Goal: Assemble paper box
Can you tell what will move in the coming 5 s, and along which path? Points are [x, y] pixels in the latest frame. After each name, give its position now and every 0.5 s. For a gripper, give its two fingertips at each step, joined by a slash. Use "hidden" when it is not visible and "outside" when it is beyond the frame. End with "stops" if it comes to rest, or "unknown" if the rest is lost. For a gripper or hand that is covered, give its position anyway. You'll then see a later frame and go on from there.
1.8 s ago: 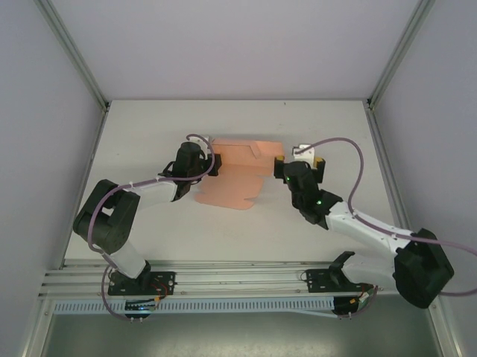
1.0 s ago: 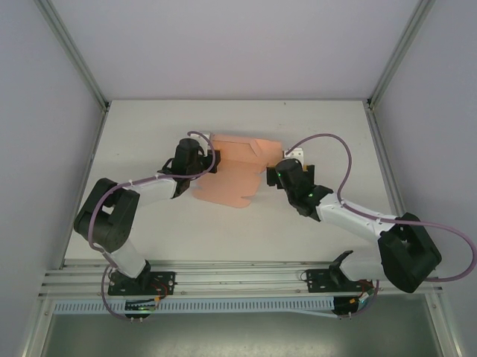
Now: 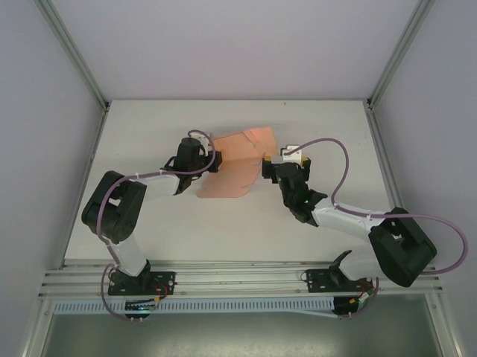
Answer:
salmon paper box: [236, 164] [238, 164] [244, 164] [244, 164] [244, 164] [239, 167] [233, 169] [231, 172] [233, 174] [239, 174] [239, 174]
robot's left gripper: [221, 153]/[222, 153] [226, 153]/[227, 153] [234, 154]/[234, 154] [235, 153]/[236, 153] [235, 153]/[235, 153] [231, 155]/[231, 155] [225, 155]/[226, 156] [224, 152]/[224, 152] [226, 152]/[227, 153] [230, 154]/[230, 154] [230, 154]/[230, 155]
robot's right gripper: [269, 156]/[297, 155] [272, 158]/[300, 157] [276, 166]/[301, 164] [267, 167]/[291, 161] [268, 163]/[292, 157] [262, 165]/[287, 156] [260, 167]/[285, 158] [258, 174]/[282, 163] [263, 169]/[288, 159] [295, 158]/[324, 155] [299, 161]/[325, 162]

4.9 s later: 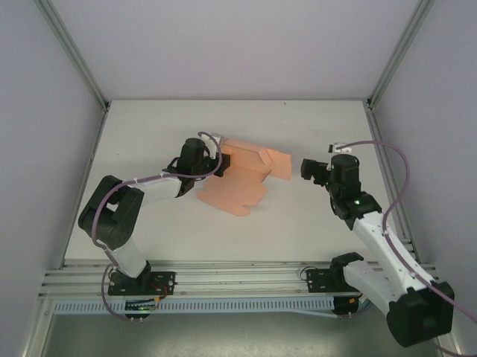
salmon paper box: [240, 174] [235, 173] [231, 173] [229, 172] [230, 172] [231, 174] [237, 176] [246, 175] stops
robot's left gripper: [230, 154]/[230, 155] [229, 152]/[229, 152] [225, 151]/[226, 151] [223, 150]/[224, 150] [220, 150]/[221, 150] [217, 153]/[218, 153] [219, 156]/[220, 156] [225, 160]/[226, 160] [229, 160]/[229, 160] [231, 163]/[231, 163] [227, 164]/[228, 164]
robot's right gripper: [308, 158]/[336, 161] [266, 168]/[288, 161] [252, 163]/[270, 155] [247, 165]/[264, 156] [243, 159]/[260, 153] [243, 163]/[256, 158] [252, 159]/[257, 158] [265, 159]/[266, 159] [271, 162]/[273, 162] [271, 162]/[275, 162] [265, 163]/[275, 163]

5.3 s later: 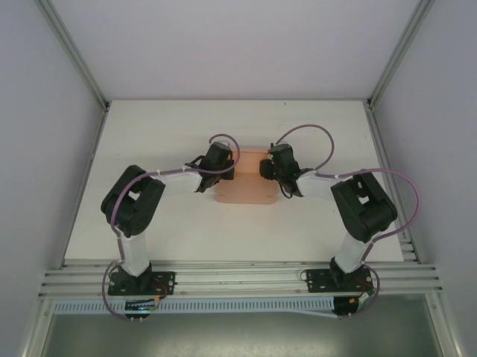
salmon paper box: [247, 176] [247, 174] [248, 174] [250, 174] [250, 175] [243, 175] stops
robot's left gripper: [227, 163]/[227, 163] [226, 163]/[226, 163] [225, 163]/[226, 163] [228, 163]/[229, 163] [228, 163]/[229, 163] [222, 161]/[223, 161] [216, 162]/[217, 162] [220, 164]/[220, 164] [216, 161]/[229, 162] [220, 160]/[232, 160] [221, 161]/[230, 161]
robot's right gripper: [264, 162]/[273, 162] [261, 161]/[269, 161] [262, 160]/[266, 160] [270, 160]/[271, 160] [269, 158]/[270, 157] [261, 159]/[278, 157] [255, 155]/[276, 151] [257, 156]/[263, 156] [263, 157]/[264, 157] stops

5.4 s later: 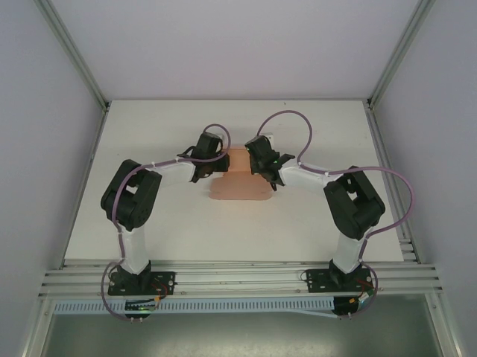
salmon paper box: [241, 174] [238, 174] [236, 174] [238, 176] [248, 178] [258, 180] [264, 179] [259, 176] [259, 176] [259, 170] [237, 172]
robot's left gripper: [224, 158]/[226, 158] [220, 158]/[221, 157] [215, 159]/[220, 159] [217, 160]/[222, 159] [212, 160]/[235, 161] [192, 153]/[215, 151] [169, 163]/[191, 156] [170, 170]/[190, 162] [179, 168]/[198, 162] [182, 163]/[201, 159] [189, 157]/[206, 159]
robot's right gripper: [261, 157]/[262, 157] [259, 157]/[260, 157] [258, 157]/[259, 157] [259, 158]/[259, 158] [264, 159]/[264, 159] [265, 141]/[266, 141] [245, 160]/[245, 159] [238, 174]/[232, 163] [268, 149]/[294, 142] [278, 173]/[278, 173] [258, 159]/[258, 158]

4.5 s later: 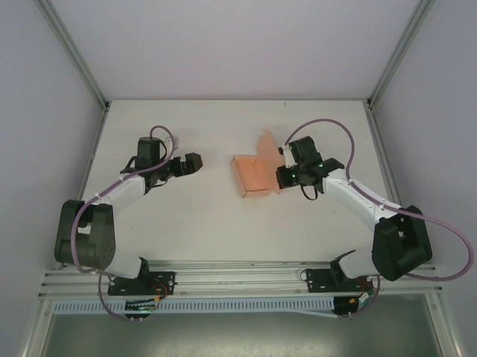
salmon paper box: [259, 170] [237, 172] [238, 178] [238, 179] [237, 178] [235, 175] [231, 162] [228, 152] [233, 156] [244, 168] [245, 170]
robot's left gripper: [182, 163]/[201, 159] [189, 157]/[206, 159] [197, 152]/[208, 162] [211, 162]/[215, 167] [211, 163]/[211, 163] [210, 162]/[210, 162] [207, 152]/[207, 152] [210, 135]/[210, 135] [214, 144]/[214, 144] [219, 157]/[219, 157] [221, 157]/[221, 157]
robot's right gripper: [278, 173]/[278, 173] [259, 159]/[259, 159] [254, 162]/[254, 162] [255, 160]/[255, 159] [255, 159]/[255, 159] [261, 161]/[261, 159] [255, 151]/[255, 151] [249, 139]/[250, 139] [255, 148]/[260, 145] [267, 153]/[270, 144] [264, 155]/[266, 148]

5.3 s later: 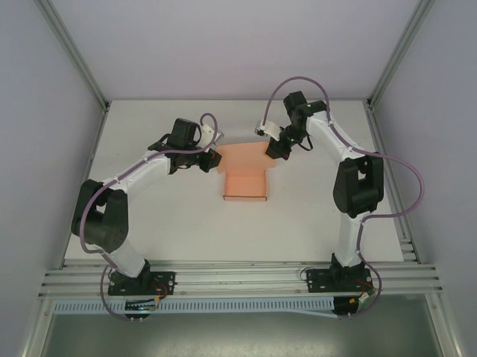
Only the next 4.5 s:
salmon paper box: [245, 170] [242, 165] [242, 162] [243, 157] [240, 168] [231, 180] [224, 186] [222, 188] [220, 190] [222, 192]
robot's left gripper: [220, 156]/[220, 156] [218, 155]/[218, 155] [222, 148]/[222, 148] [226, 145]/[226, 145] [227, 156]/[228, 157] [215, 177]/[228, 179] [194, 189]/[211, 189] [181, 167]/[203, 159] [195, 185]/[209, 179] [202, 184]/[209, 180]
robot's right gripper: [265, 153]/[265, 152] [257, 142]/[257, 142] [259, 143]/[259, 143] [260, 143]/[260, 143] [261, 156]/[261, 156] [250, 167]/[251, 167] [243, 172]/[243, 172] [241, 176]/[241, 176] [240, 179]/[240, 179] [241, 197]/[249, 191]

